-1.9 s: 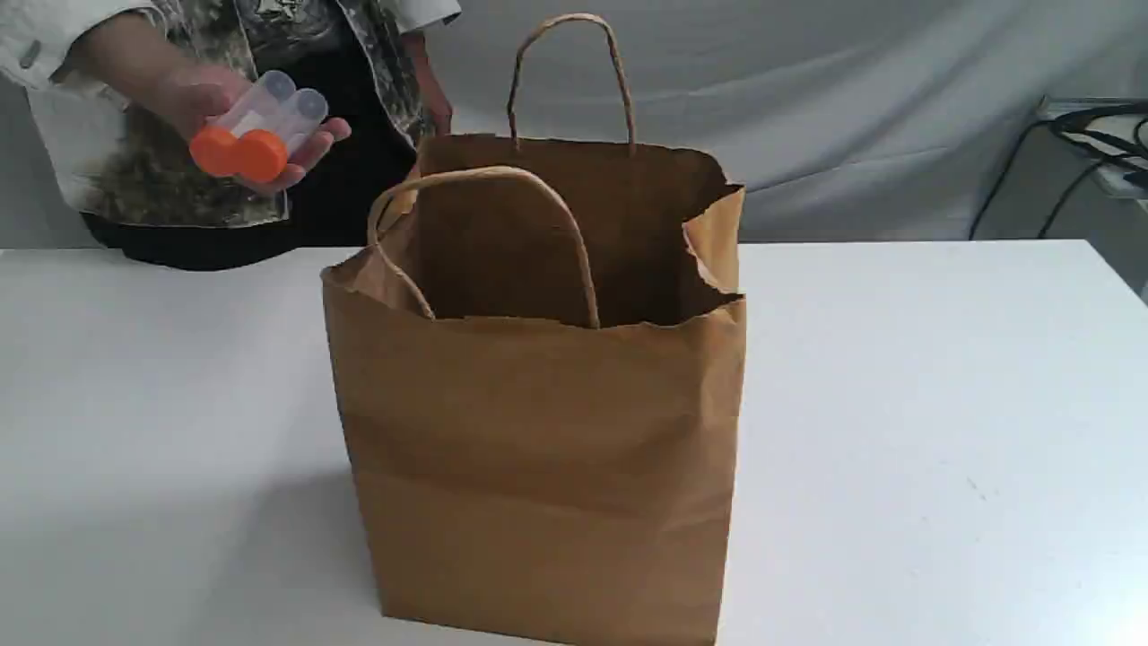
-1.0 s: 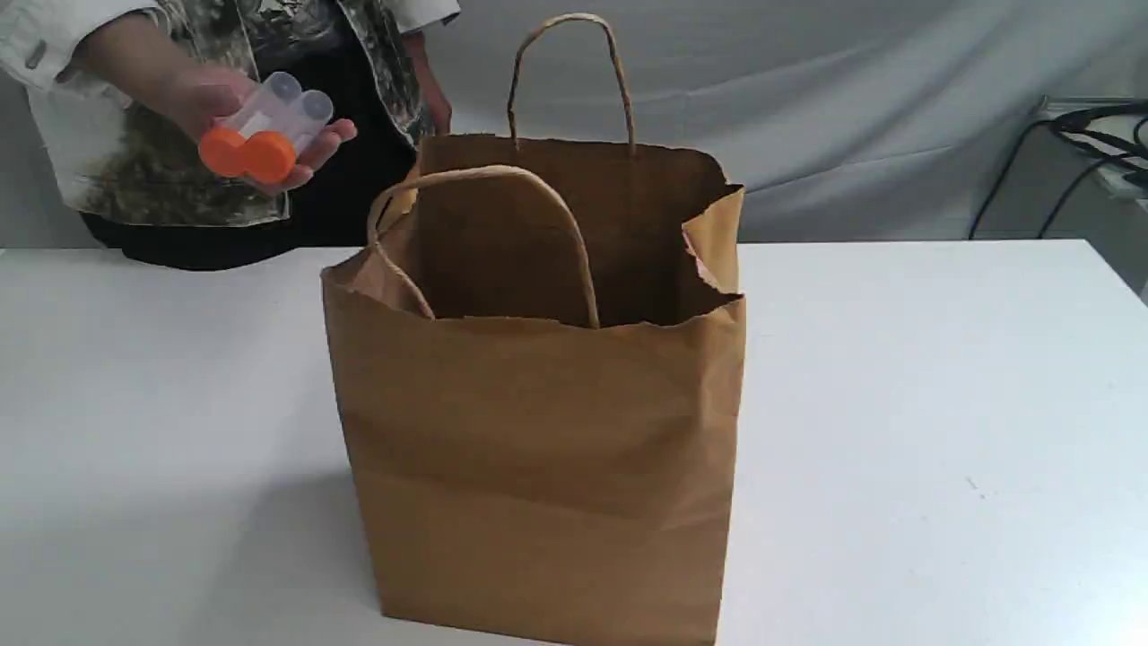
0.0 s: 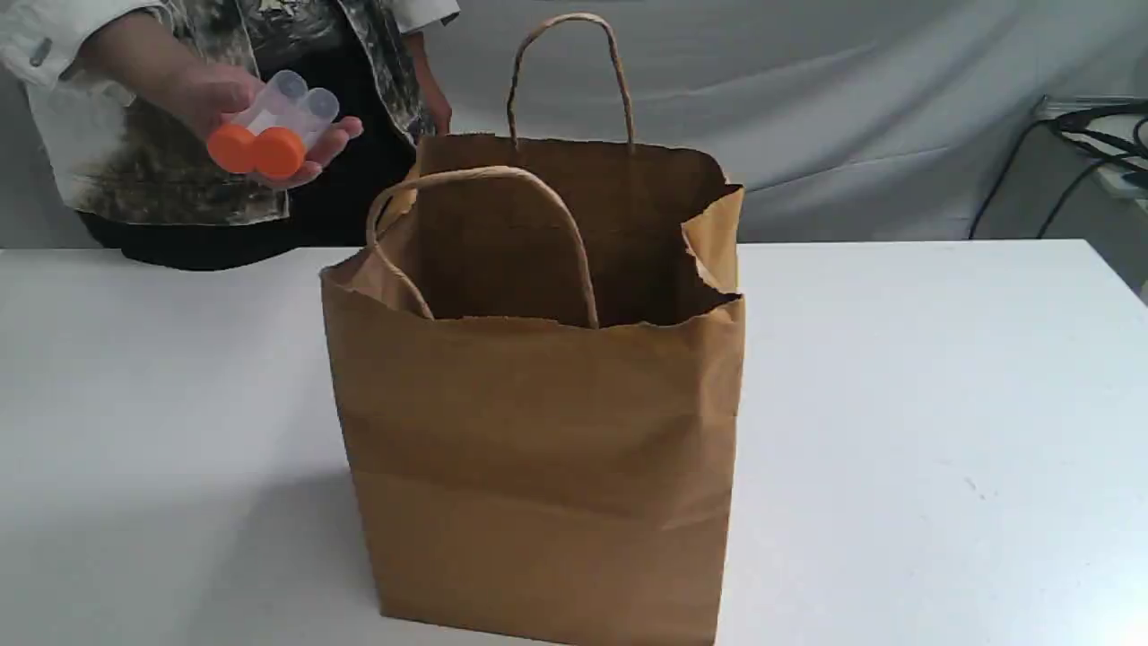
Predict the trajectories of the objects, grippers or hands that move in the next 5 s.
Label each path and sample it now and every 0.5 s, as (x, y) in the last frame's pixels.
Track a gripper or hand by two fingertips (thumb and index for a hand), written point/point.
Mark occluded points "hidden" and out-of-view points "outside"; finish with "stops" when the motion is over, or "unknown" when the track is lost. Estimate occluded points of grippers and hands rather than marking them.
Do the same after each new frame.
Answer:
clear tube with orange cap: (256, 120) (258, 118) (267, 121) (271, 122) (272, 121) (269, 123) (250, 135) (249, 144) (253, 146) (246, 142) (244, 144)
clear tube with orange cap: (296, 133) (298, 131) (305, 135) (308, 135) (310, 134) (307, 137) (286, 151) (285, 158) stops
left gripper: outside outside outside outside outside (380, 4)/(373, 11) outside (368, 111)/(368, 131) (409, 68)/(408, 90) outside (128, 83)/(117, 113)
hand on the left: (253, 97)/(359, 124) (256, 95)/(361, 122) (265, 98)/(366, 125) (269, 99)/(368, 125) (271, 99)/(369, 124) (269, 102)/(365, 126) (256, 116)/(341, 136) (258, 124)/(337, 143) stops
hand on the right: (436, 129)/(447, 140) (434, 126)/(445, 136) (434, 128)/(445, 139) (434, 129)/(445, 140) (434, 129)/(445, 140) (440, 129)/(453, 140) (461, 131)/(484, 139) (453, 131)/(477, 138) (438, 141)/(454, 150) (436, 147)/(447, 158) (436, 147)/(447, 158)

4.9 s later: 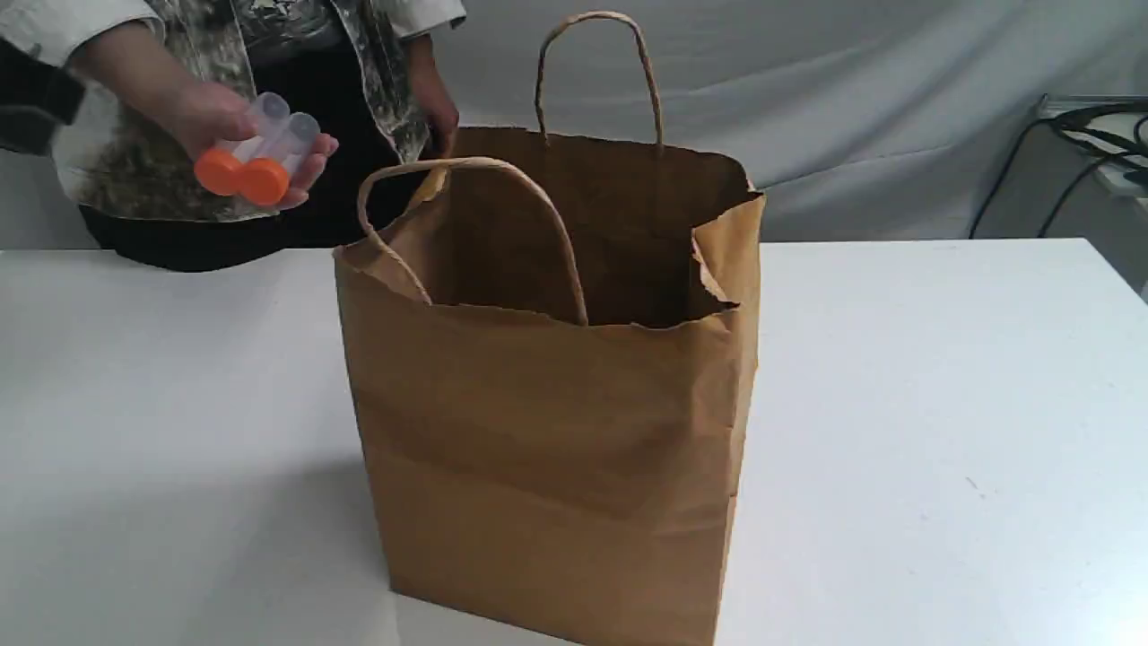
clear tube with orange cap: (242, 144) (250, 146) (258, 149) (265, 150) (267, 149) (266, 150) (266, 151) (271, 134) (272, 120) (257, 123) (249, 136)
clear tube with orange cap: (278, 160) (287, 162) (294, 164) (300, 164) (303, 164) (302, 165) (301, 165) (308, 149) (310, 134) (295, 136) (286, 148)
left gripper: (79, 86)/(68, 118) (322, 69)/(312, 93) (435, 88)/(411, 95) (462, 141)/(434, 143) (465, 179)/(441, 179) (450, 200)/(428, 195) (441, 215)/(420, 205) stops
hand on the left: (253, 129)/(335, 144) (264, 132)/(342, 145) (273, 134)/(347, 146) (279, 135)/(351, 146) (281, 135)/(352, 146) (279, 136)/(351, 148) (278, 136)/(350, 149) (279, 118)/(355, 134) (277, 102)/(356, 120) (258, 99)/(344, 123) (254, 112)/(338, 136)
hand on the right: (436, 147)/(447, 158) (436, 147)/(447, 158) (436, 147)/(447, 158) (436, 147)/(447, 158) (435, 146)/(446, 157) (433, 145)/(445, 155) (432, 144)/(445, 154) outside outside outside (452, 122)/(472, 133)

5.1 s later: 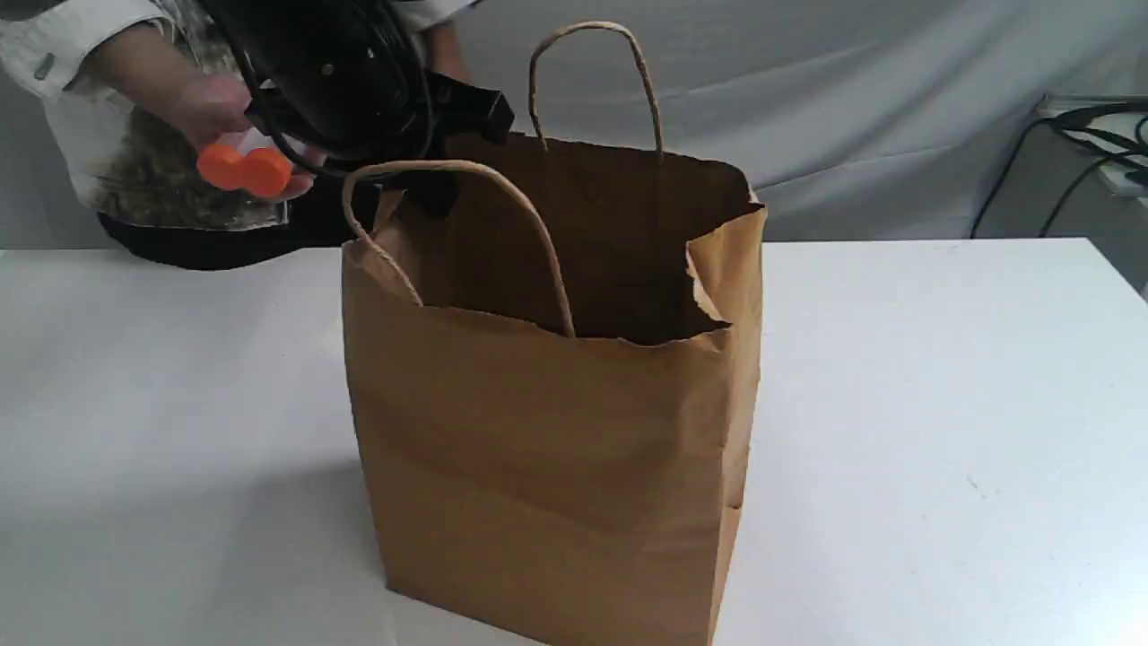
brown paper bag: (553, 389) (558, 389) (564, 390) (568, 392) (574, 392) (587, 393) (577, 418) (552, 406) (547, 406) (542, 406) (526, 385)
clear tube with orange cap: (248, 138) (257, 138) (263, 139) (266, 141) (266, 142) (269, 143) (279, 113) (296, 5) hidden hidden hidden
clear tube with orange cap: (285, 151) (295, 152) (301, 153) (303, 153) (303, 155) (305, 155) (312, 153) hidden hidden hidden hidden
left gripper: (443, 215)/(422, 205) (447, 215)/(425, 205) (451, 215)/(429, 205) (455, 215)/(434, 205) (455, 215)/(434, 205) (439, 217)/(419, 207) (394, 229)/(373, 225) (330, 248)/(314, 248) (323, 248)/(306, 248) (315, 248)/(299, 248) (308, 223)/(292, 222)
right gripper: outside outside (962, 75)/(959, 109) (697, 104)/(669, 167) (539, 227)/(505, 313) (533, 255)/(528, 284) (521, 65)/(519, 93) (504, 54)/(502, 76) (504, 57)/(503, 78) (504, 59)/(504, 81) (507, 50)/(507, 72)
hand on the left: (255, 115)/(337, 138) (261, 120)/(343, 140) (265, 124)/(347, 143) (267, 126)/(348, 144) (268, 128)/(348, 146) (270, 128)/(347, 149) (283, 102)/(360, 113) (318, 35)/(378, 23) (273, 100)/(314, 100) (229, 166)/(249, 178) (188, 218)/(193, 245)
hand on the right: (452, 122)/(472, 133) outside outside outside outside outside (427, 144)/(439, 151) stops

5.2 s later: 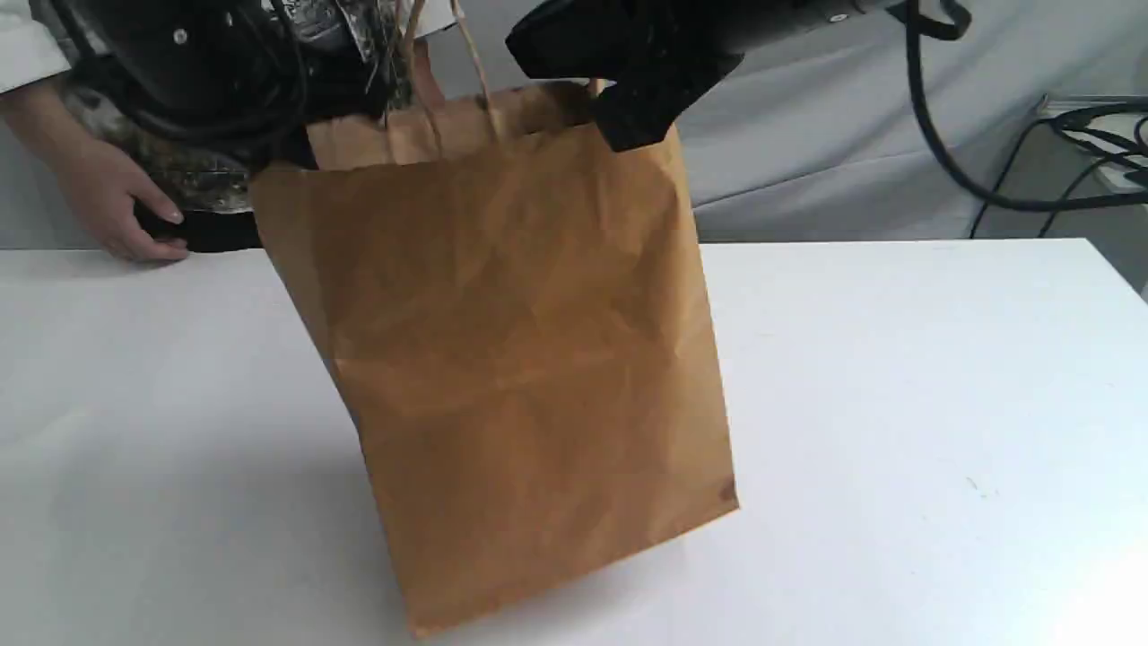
brown paper bag: (506, 350) (511, 331) (526, 414) (519, 423) stops
left gripper: (308, 181)/(292, 179) (318, 102)/(307, 89) (323, 101)/(325, 73) (348, 77)/(353, 42) outside outside outside outside outside outside outside
right gripper: (513, 32)/(513, 54) (555, 85)/(556, 108) (610, 217)/(603, 242) (664, 95)/(600, 198) (770, 180)/(715, 321) outside outside outside outside outside outside
hand on the left: (179, 217)/(187, 253) (173, 221)/(180, 255) (162, 221)/(168, 257) (99, 196)/(100, 223) (93, 195)/(93, 222) (97, 194)/(100, 221) (102, 195)/(107, 222) (105, 198)/(110, 224) (104, 203)/(109, 229) (113, 204)/(118, 229) (129, 204)/(136, 229)
hand on the right: (427, 126)/(441, 140) outside (434, 161)/(454, 169) (404, 198)/(424, 212) outside outside outside outside outside outside (424, 197)/(445, 210)

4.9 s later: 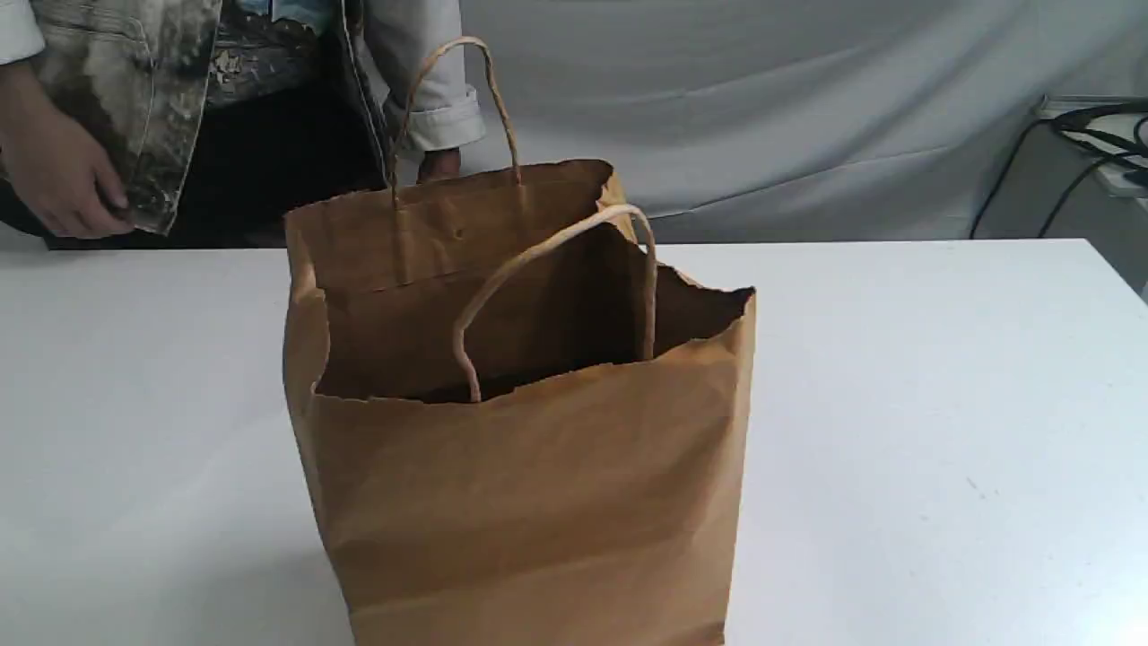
hand on the left: (126, 203)/(131, 228) (154, 210)/(167, 239) (156, 228)/(164, 251) (146, 229)/(147, 247) (143, 236)/(145, 255) (143, 249)/(141, 266) (143, 262)/(135, 275) (143, 273)/(129, 282) stops
hand on the right: (423, 201)/(445, 215) (427, 169)/(443, 176) (451, 148)/(458, 170) (448, 146)/(452, 169) (443, 150)/(449, 171) (438, 153)/(445, 174) (433, 158)/(440, 177) stops

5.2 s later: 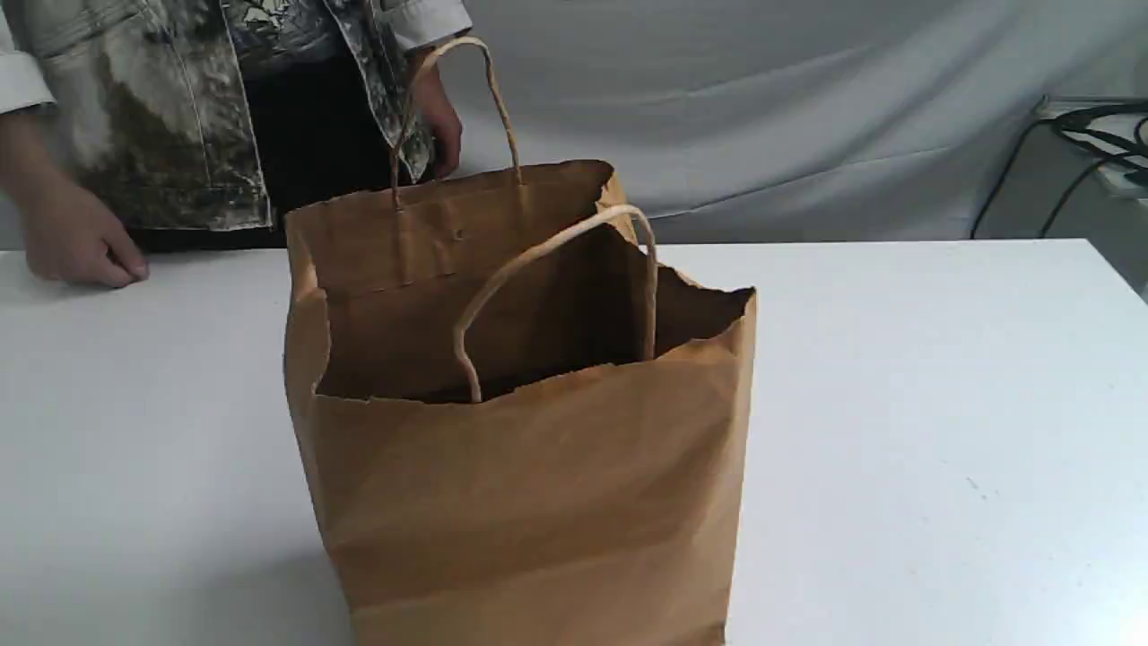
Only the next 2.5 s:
hand on the right: (429, 161)/(436, 179) (427, 161)/(434, 179) (427, 161)/(434, 178) (427, 160)/(436, 178) (427, 160)/(434, 178) (454, 145)/(458, 162)

